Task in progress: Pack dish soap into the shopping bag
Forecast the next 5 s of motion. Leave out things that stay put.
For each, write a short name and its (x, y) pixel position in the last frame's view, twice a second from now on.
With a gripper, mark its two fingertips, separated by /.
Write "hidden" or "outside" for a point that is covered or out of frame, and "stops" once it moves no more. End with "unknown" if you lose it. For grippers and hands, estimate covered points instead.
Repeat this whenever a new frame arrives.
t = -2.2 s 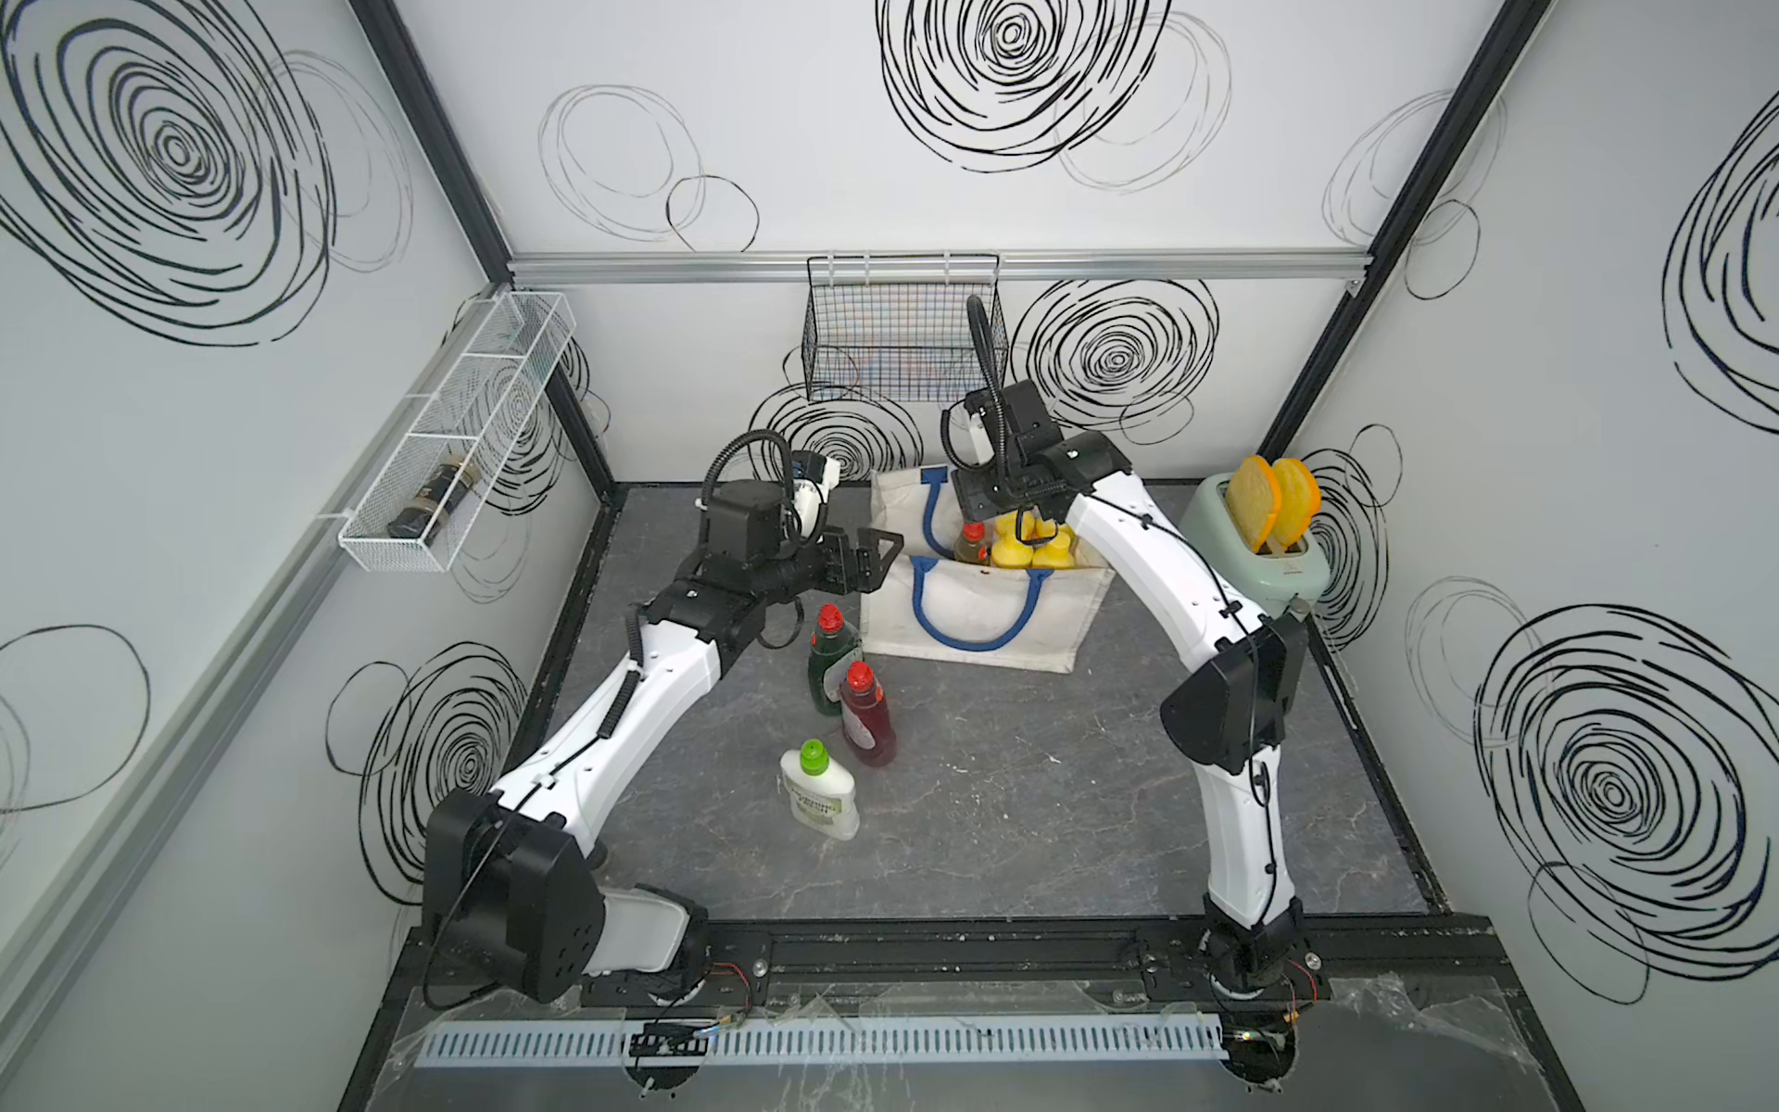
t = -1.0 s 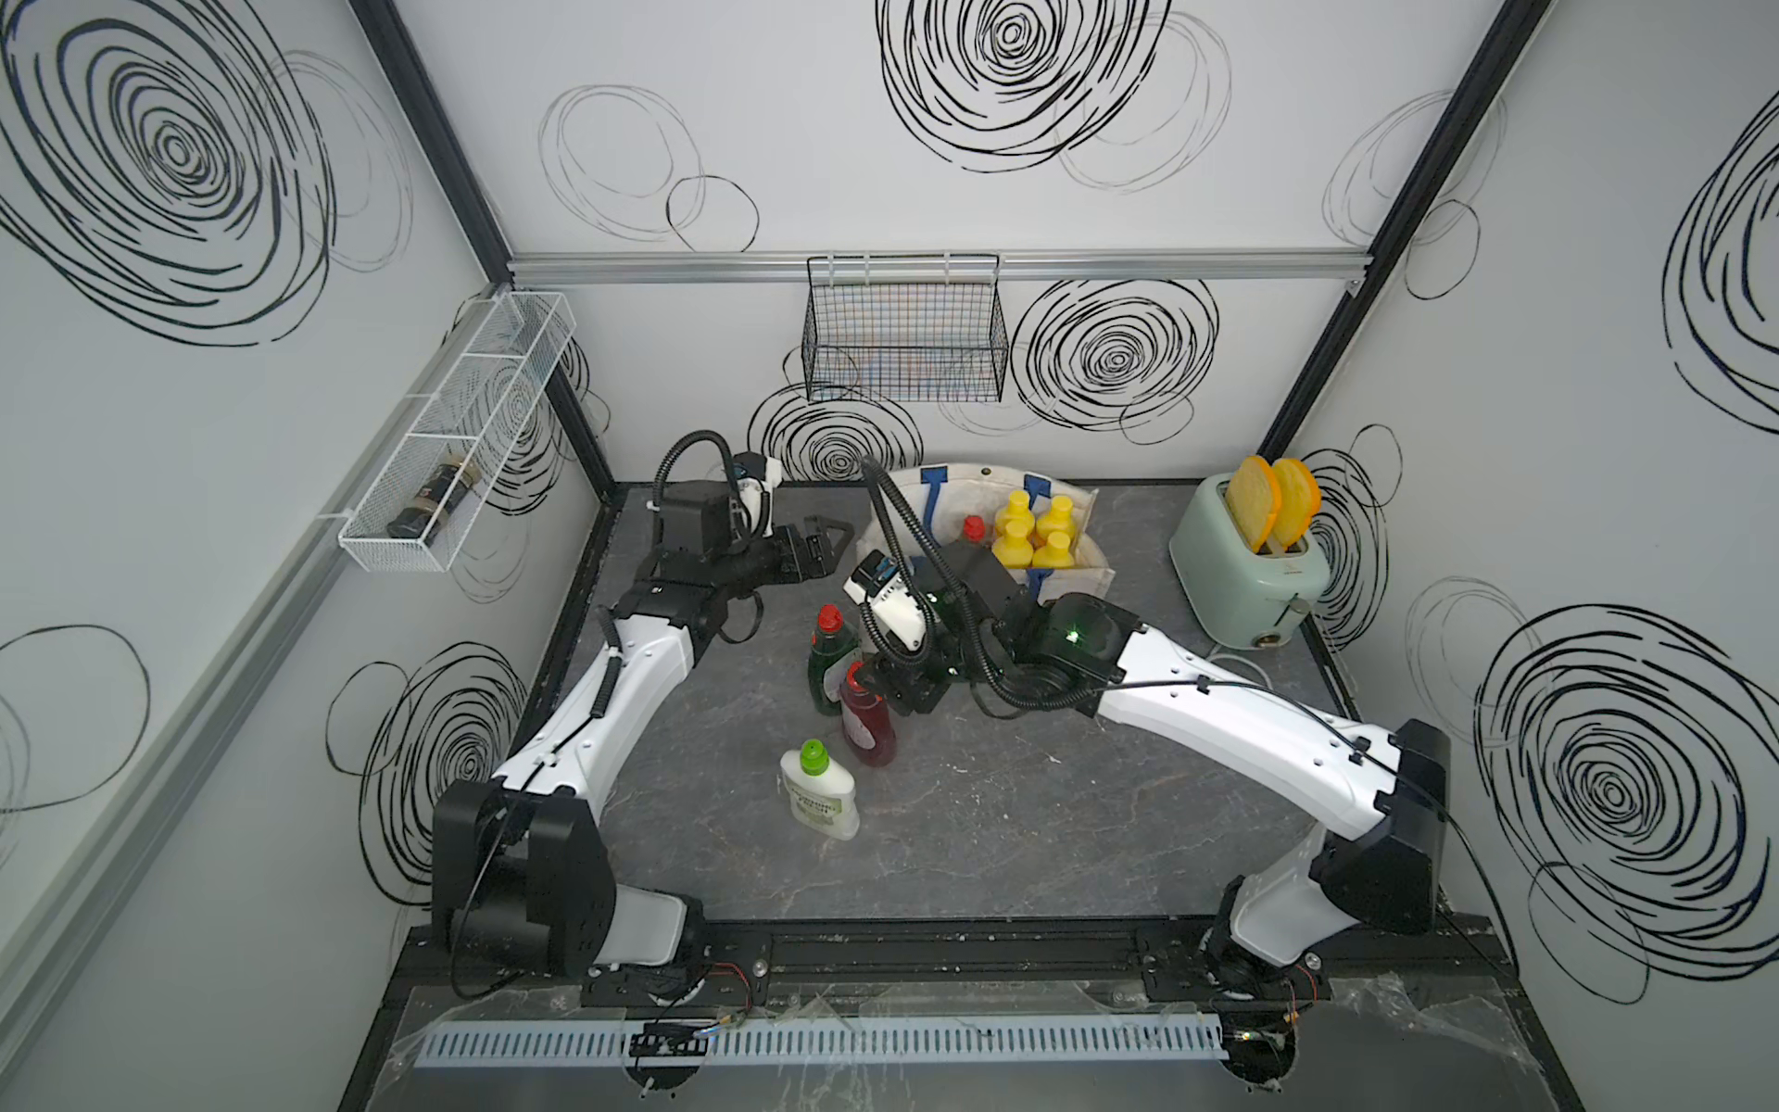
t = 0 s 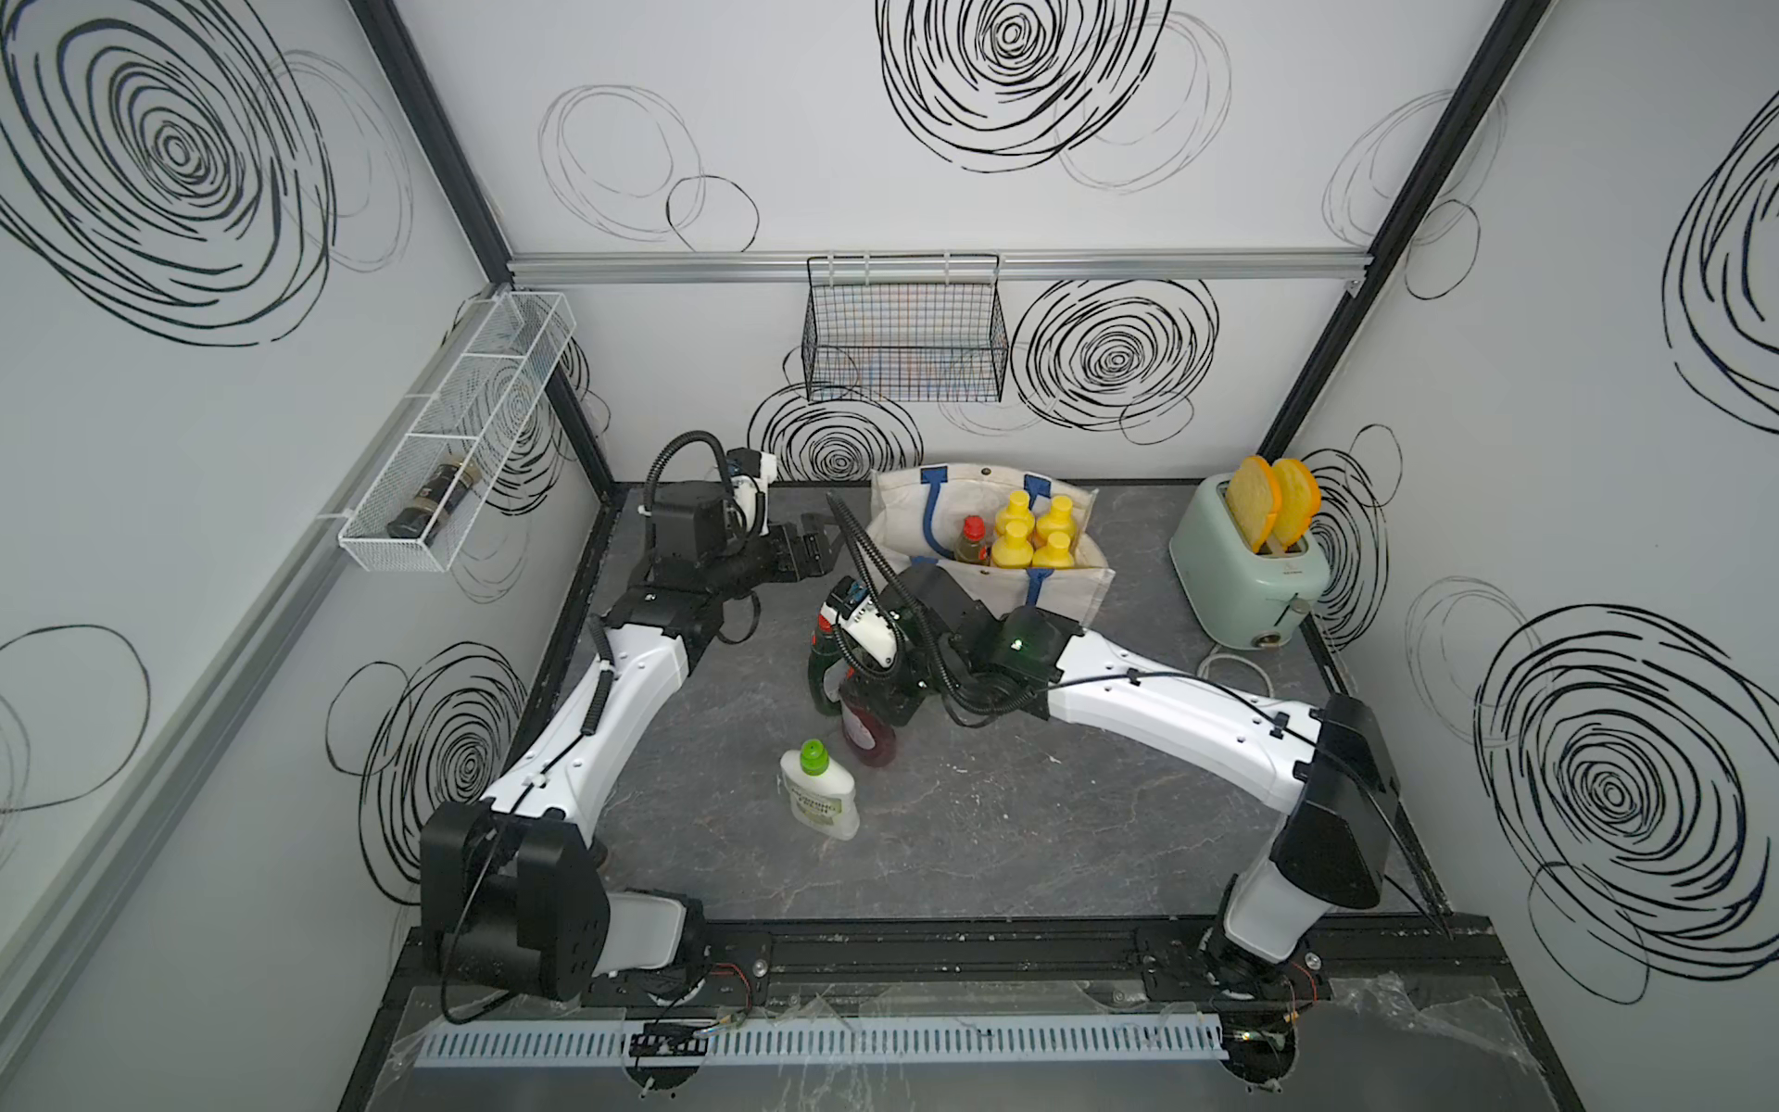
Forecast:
red dish soap bottle: (867, 717) (867, 717) (867, 717) (867, 717) (892, 695) (913, 637) (928, 583) (942, 535) (965, 503) (963, 488) (962, 473)
robot's left gripper: (796, 529)/(849, 524) (798, 532)/(850, 527) (798, 533)/(850, 528) (802, 533)/(856, 530) (808, 533)/(862, 532) (818, 535)/(873, 537) (822, 537)/(877, 540) (821, 538)/(877, 541) (835, 545)/(890, 551) (857, 559)/(915, 572) (838, 554)/(897, 563)
robot's right gripper: (842, 696)/(866, 666) (845, 697)/(866, 671) (849, 687)/(865, 669) (855, 680)/(870, 663) (887, 661)/(903, 645) (915, 617)/(932, 603) (926, 521)/(945, 507) (938, 478)/(958, 465) (967, 449)/(988, 437) (999, 403)/(1021, 393) (961, 414)/(982, 404)

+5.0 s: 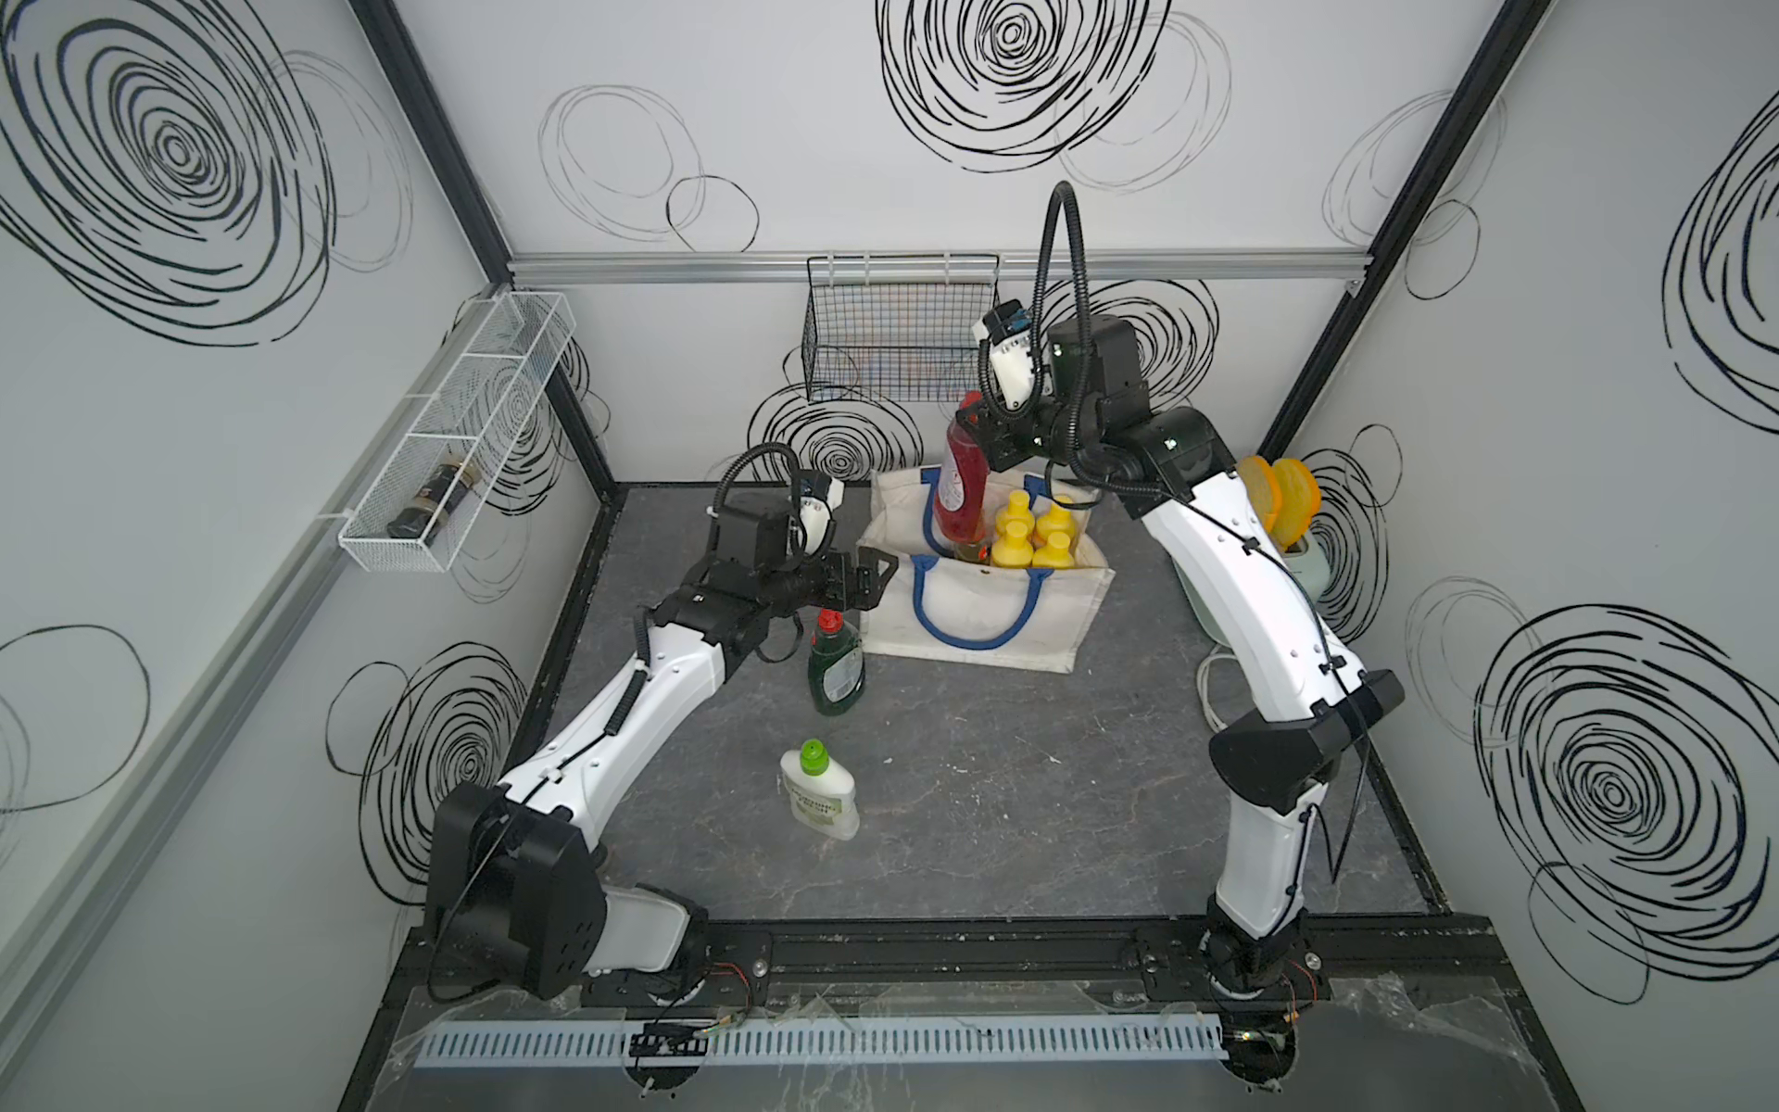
red dish soap bottle: (962, 473) (939, 489) (937, 514) (939, 539) (937, 564) stops
robot's right gripper: (961, 414)/(982, 404) (932, 432)/(952, 422) (931, 462)/(950, 452) (939, 488)/(958, 479) (942, 517)/(960, 509) (945, 525)/(963, 518) (945, 530)/(963, 523) (944, 535)/(962, 528) (943, 531)/(967, 522) (952, 508)/(978, 500) (949, 499)/(982, 486)

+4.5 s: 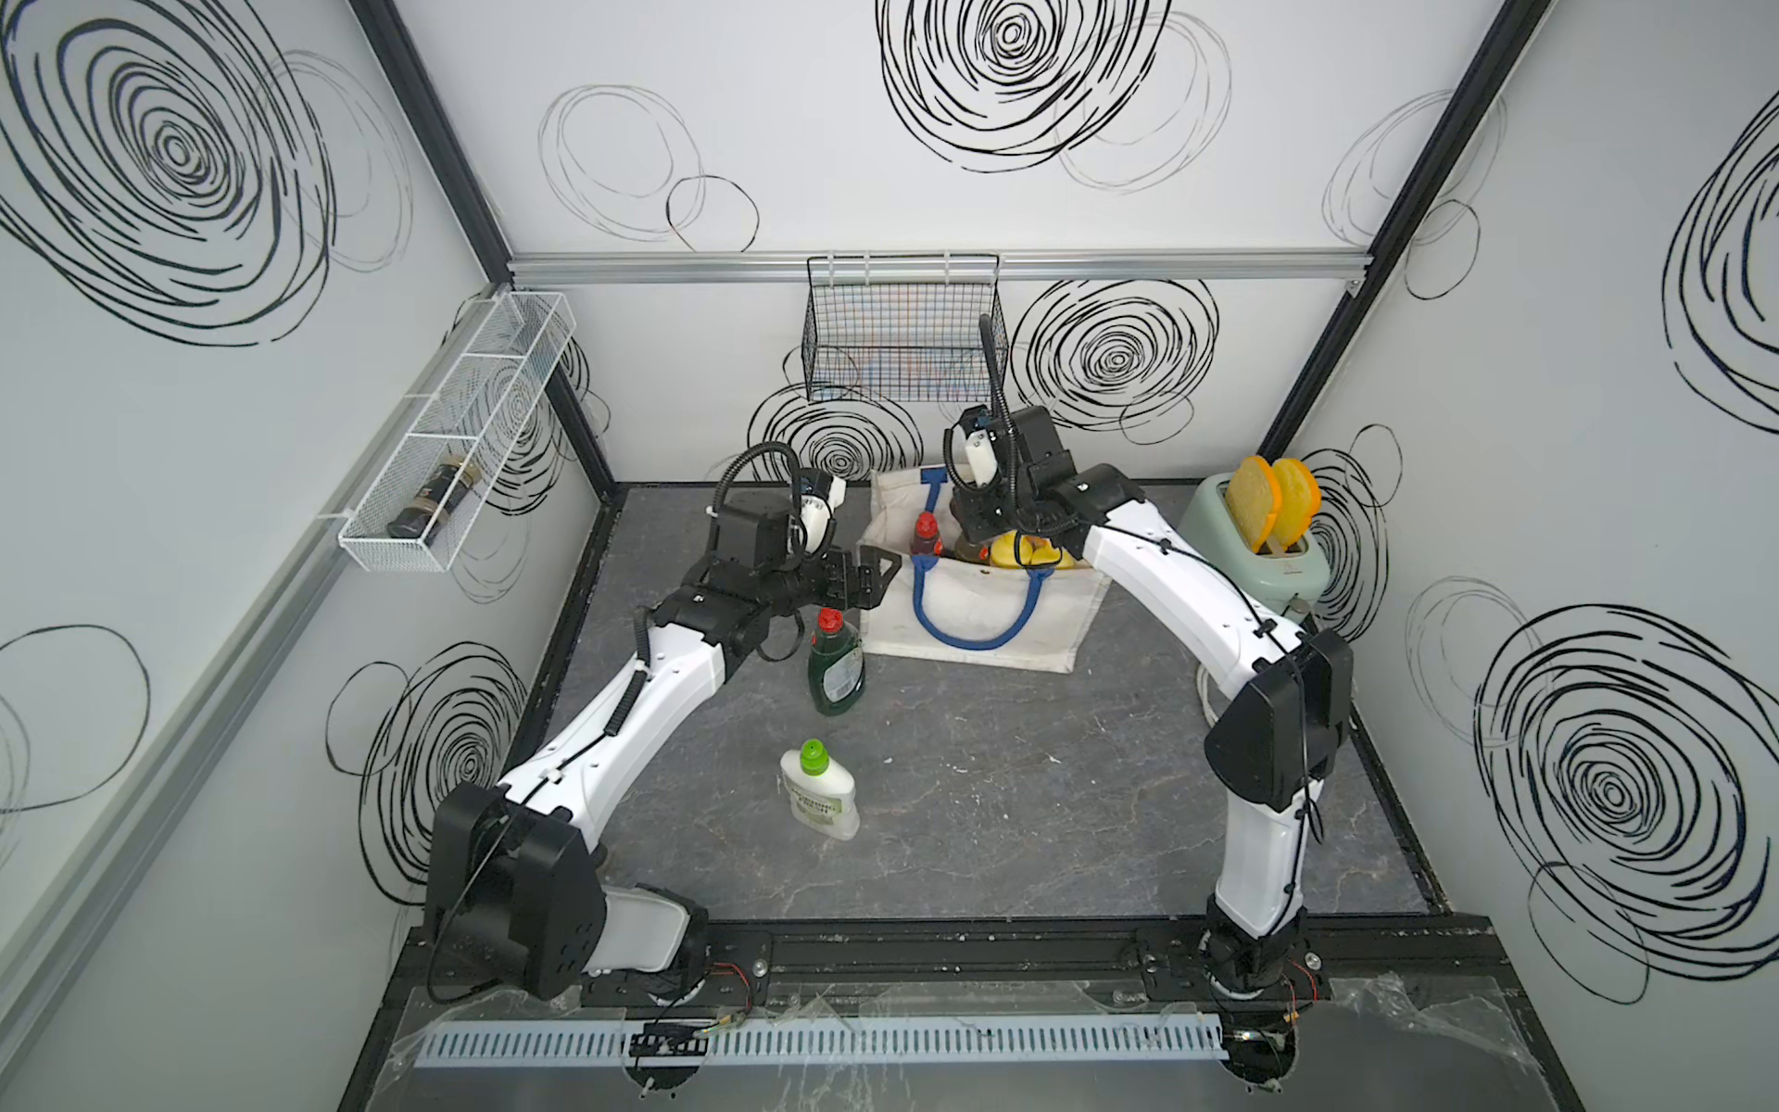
green dish soap bottle: (834, 662) (834, 662) (834, 662) (834, 662) (834, 662) (834, 662) (834, 662) (834, 662) (834, 662) (837, 649) (844, 623)
robot's left gripper: (841, 552)/(899, 561) (822, 546)/(879, 551) (750, 519)/(808, 512) (742, 536)/(793, 521) (748, 527)/(797, 513) (757, 529)/(805, 517) (759, 528)/(807, 517) (762, 529)/(810, 517) (763, 529)/(812, 518) (766, 530)/(814, 519) (775, 532)/(826, 524)
robot's right gripper: (952, 509)/(978, 500) (948, 498)/(982, 485) (897, 554)/(929, 523) (842, 620)/(868, 580) (820, 649)/(843, 611) (815, 647)/(838, 613) (817, 639)/(836, 612) (811, 624)/(824, 606) (814, 623)/(826, 605) (822, 621)/(834, 604) (826, 571)/(840, 553)

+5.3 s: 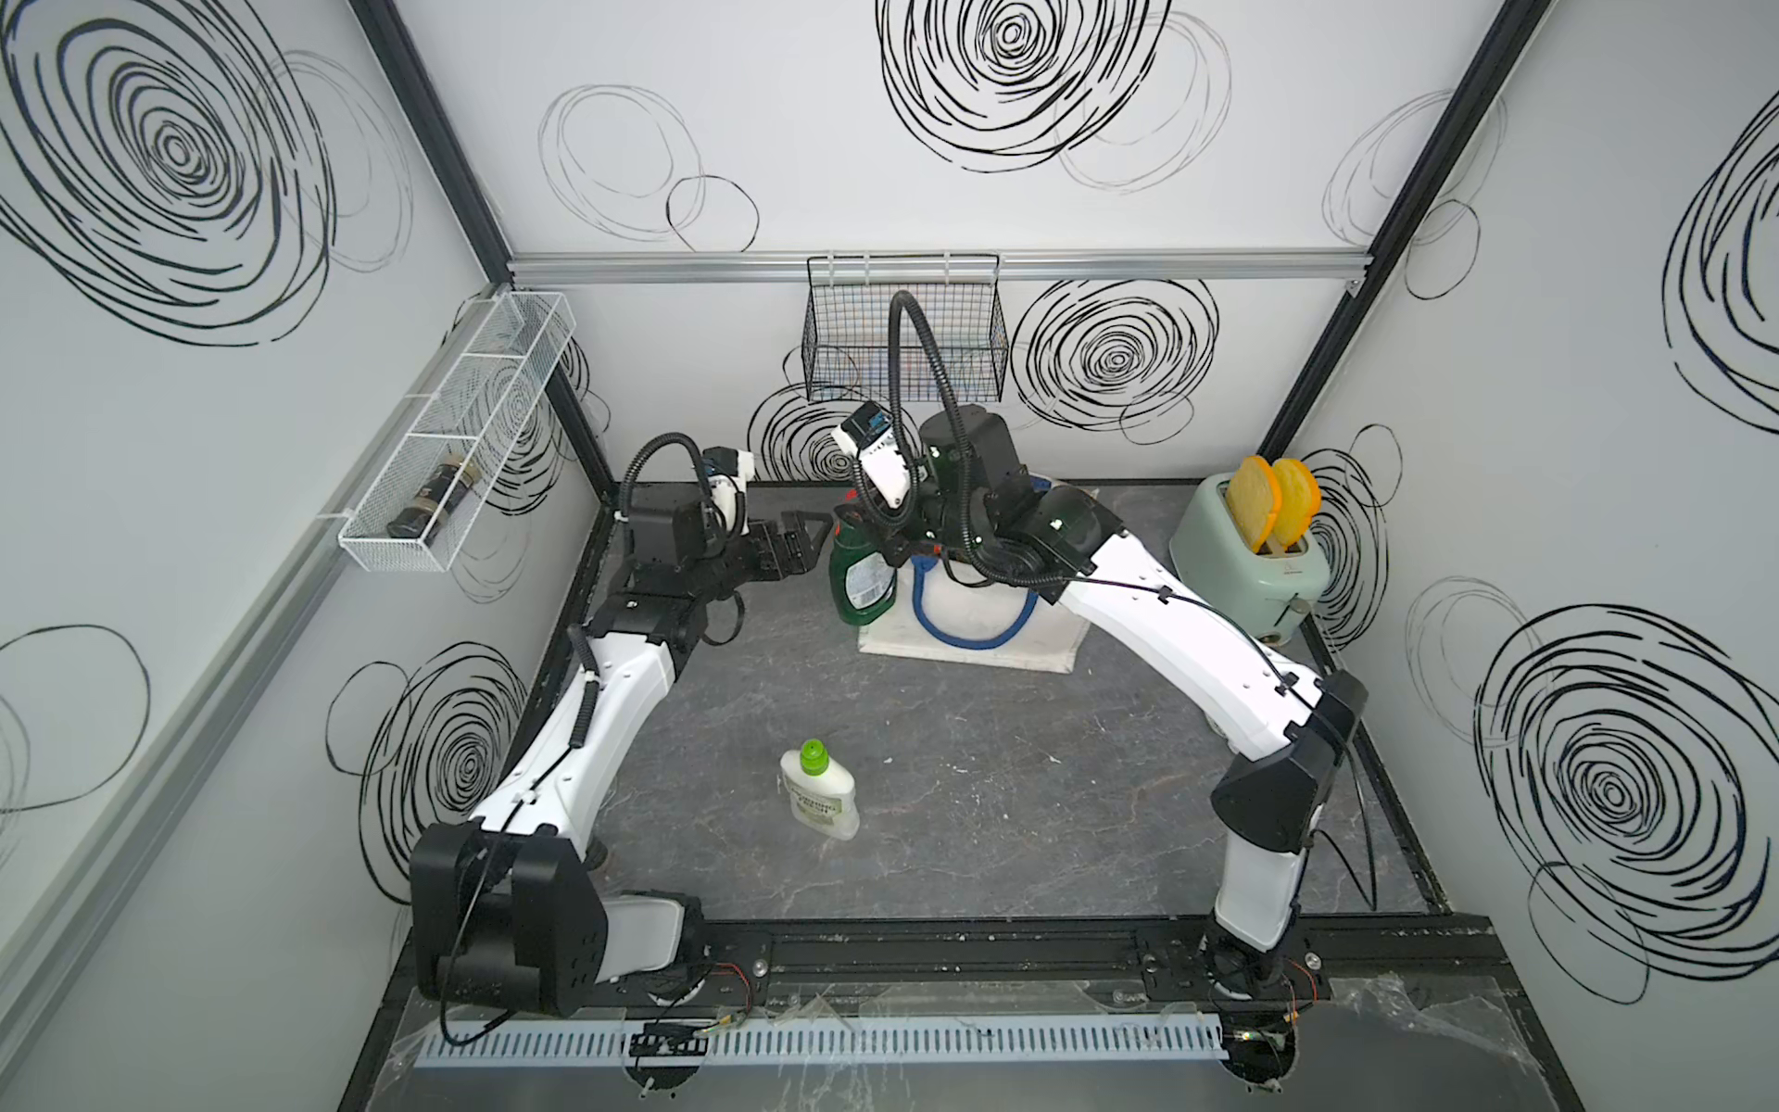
green dish soap bottle: (862, 567) (875, 515) (922, 473) (967, 451) (965, 453) (944, 469) (927, 486) (930, 493) (931, 524) (938, 558) (950, 582)
robot's left gripper: (777, 525)/(830, 520) (782, 531)/(837, 527) (793, 518)/(850, 517) (832, 517)/(891, 521) (845, 538)/(903, 543) (847, 541)/(897, 545) (844, 545)/(893, 548) (851, 545)/(888, 547) (857, 545)/(884, 547) stops
robot's right gripper: (838, 510)/(855, 493) (859, 450)/(878, 433) (913, 402)/(934, 390) (970, 380)/(991, 370) (960, 390)/(981, 381) (922, 408)/(942, 398) (907, 421)/(928, 410) (918, 423)/(939, 412) (918, 459)/(939, 449) (929, 503)/(949, 493) (938, 532)/(957, 524)

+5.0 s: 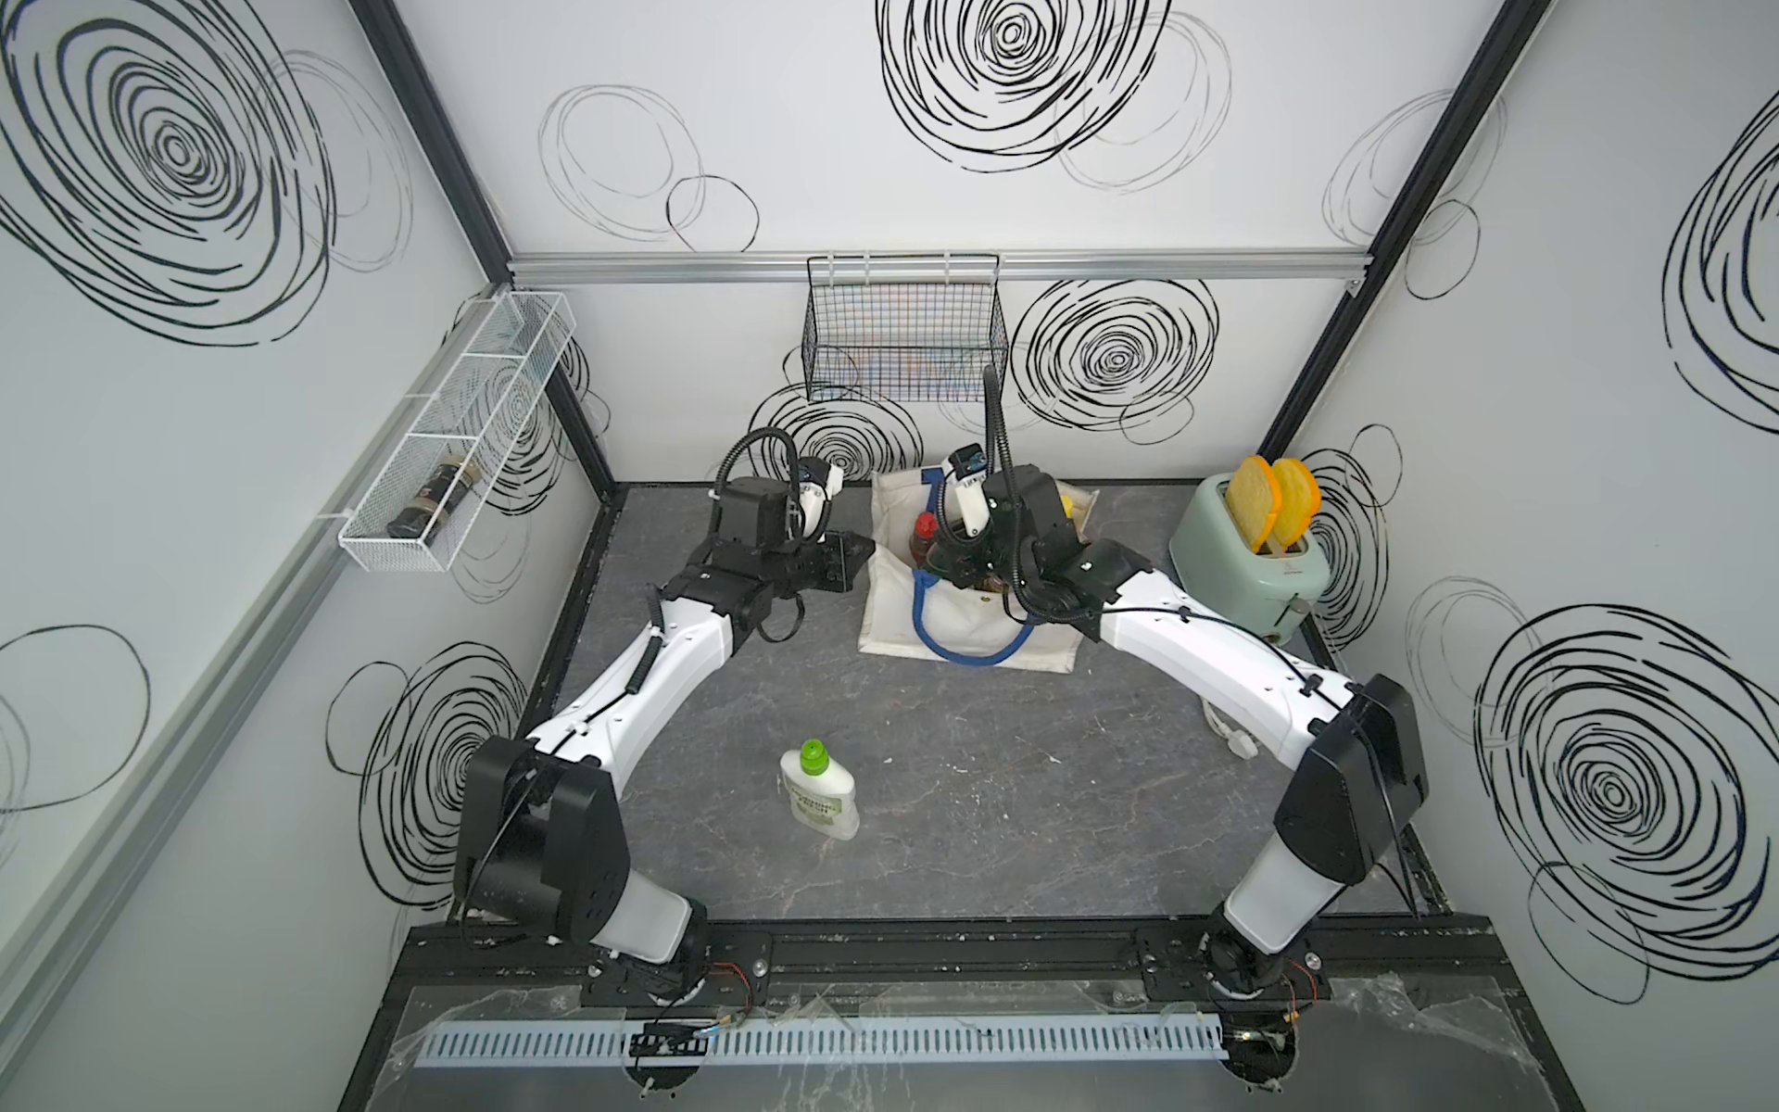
robot's left gripper: (869, 546)/(874, 546) (869, 546)/(874, 547) (870, 548)/(875, 548) (869, 547)/(874, 547) (847, 538)/(870, 539) (781, 519)/(812, 513) (756, 516)/(800, 506) (768, 518)/(819, 509) stops
robot's right gripper: (938, 533)/(958, 525) (938, 546)/(957, 539) (940, 556)/(959, 549) (931, 543)/(969, 529) (931, 529)/(973, 512) (903, 556)/(948, 515) (847, 781)/(861, 715) (818, 796)/(829, 730) (807, 792)/(818, 735) (805, 790)/(815, 744) (801, 777)/(809, 740)

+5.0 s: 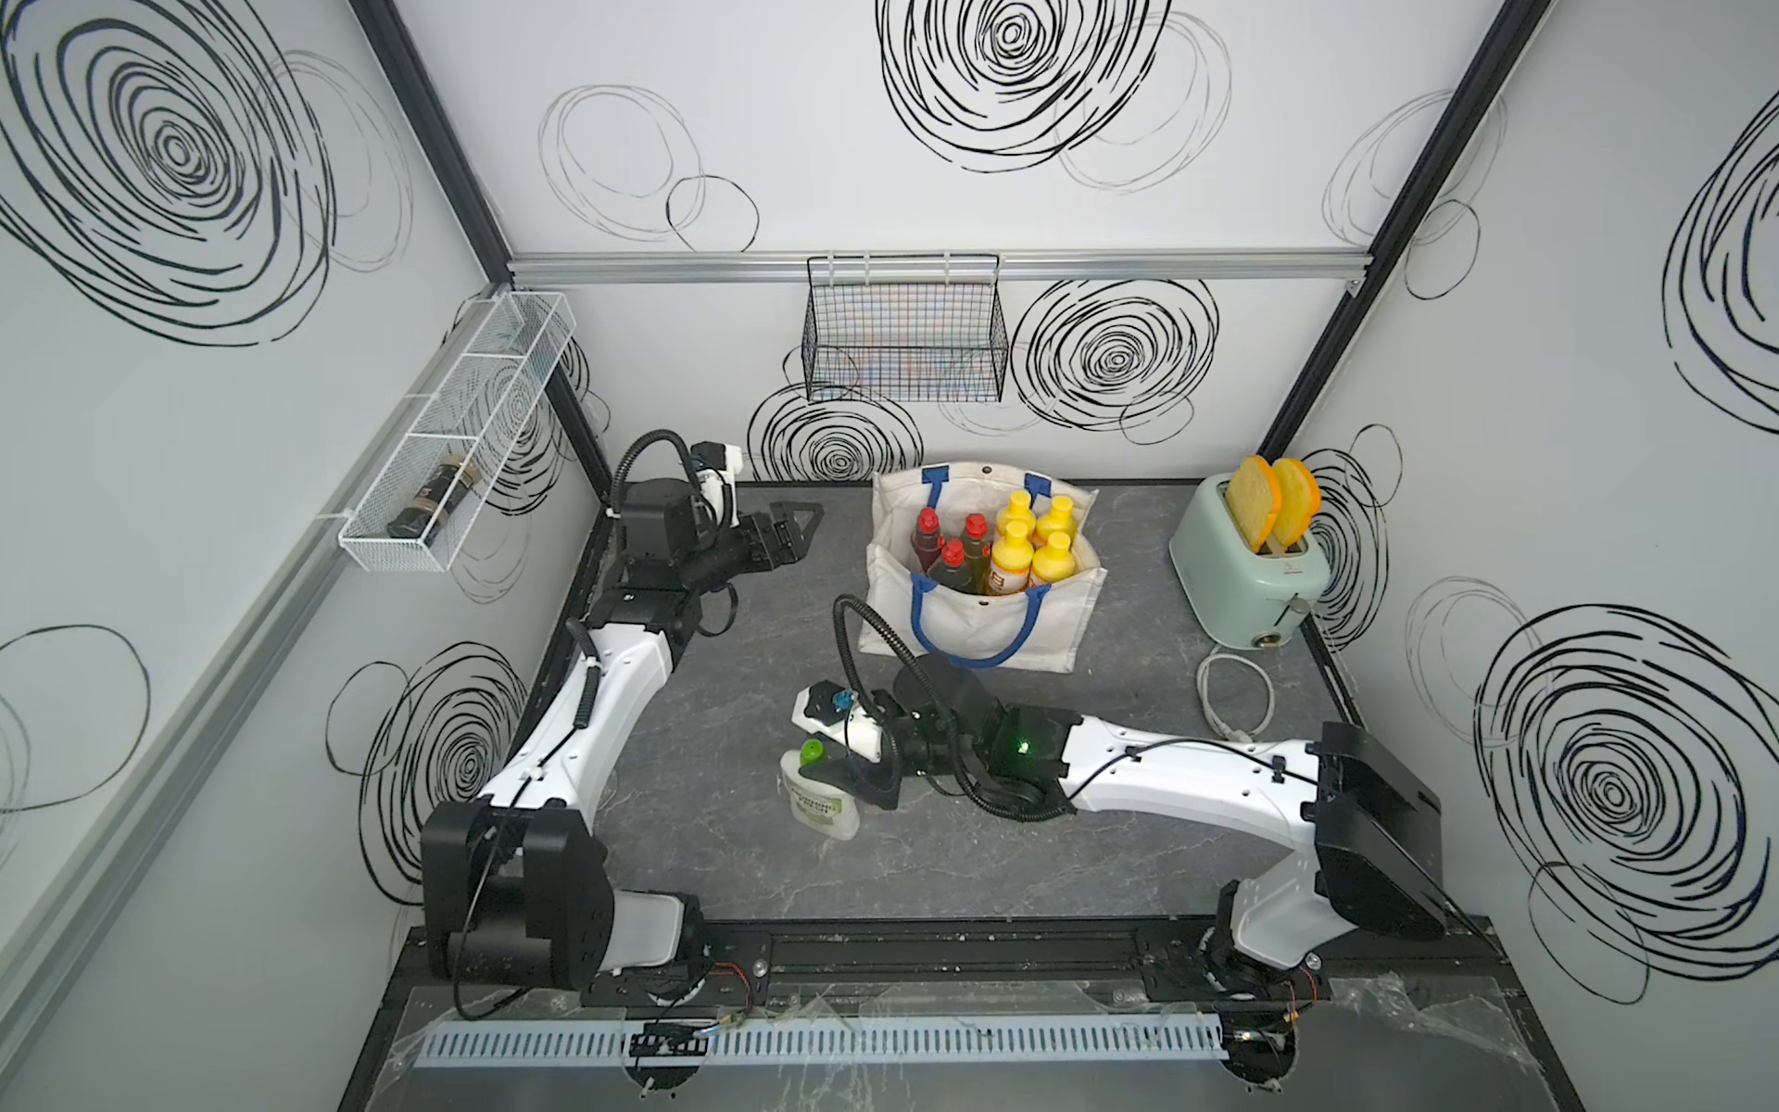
white bottle with green cap: (820, 792) (823, 792) (845, 778) (898, 703) (919, 594) (950, 509) (938, 486) (916, 480) (908, 496) (907, 527) (906, 548)
robot's left gripper: (771, 519)/(821, 510) (771, 517)/(821, 509) (771, 517)/(821, 508) (784, 518)/(834, 512) (807, 522)/(858, 520) (820, 529)/(871, 529) stops
robot's right gripper: (801, 777)/(809, 740) (801, 764)/(806, 743) (819, 734)/(823, 723) (869, 649)/(875, 640) (898, 516)/(906, 508) (933, 420)/(942, 414) (927, 397)/(936, 391) (897, 396)/(905, 390) (884, 409)/(891, 404) (886, 485)/(893, 480) (891, 500)/(898, 496)

